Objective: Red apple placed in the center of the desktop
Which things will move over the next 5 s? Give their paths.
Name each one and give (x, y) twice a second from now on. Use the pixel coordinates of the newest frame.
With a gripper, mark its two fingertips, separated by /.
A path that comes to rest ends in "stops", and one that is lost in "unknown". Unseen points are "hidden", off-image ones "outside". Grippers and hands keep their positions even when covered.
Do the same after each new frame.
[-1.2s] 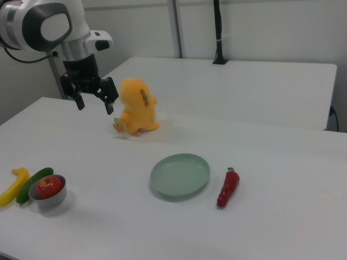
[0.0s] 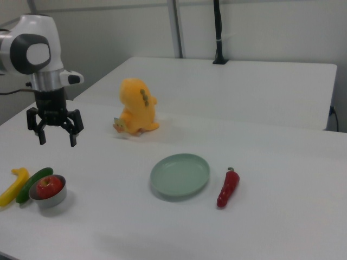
red apple: (49, 188) (49, 188) (49, 188) (49, 188) (49, 188) (49, 188) (55, 175) (64, 150) (78, 131) (105, 139) (114, 150)
gripper: (74, 146)/(46, 144) (64, 169)/(36, 170) (59, 183)/(32, 186) (57, 183)/(31, 187) (58, 185)/(36, 188) (58, 185)/(38, 189) (56, 173)/(36, 177) (65, 143)/(45, 145) (88, 124)/(68, 125) (114, 136)/(95, 137) (124, 149)/(105, 149)

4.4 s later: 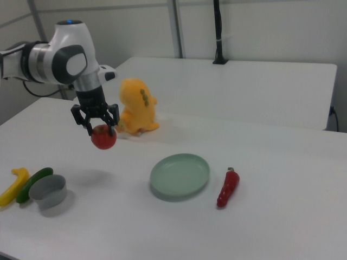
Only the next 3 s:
red apple: (104, 137) (112, 148) (121, 160) (122, 162) stops
gripper: (112, 134)/(93, 134) (123, 147)/(104, 147) (130, 158)/(112, 158) (131, 161)/(113, 161) (133, 160)/(109, 160) (133, 146)/(110, 145) (118, 118)/(95, 112)

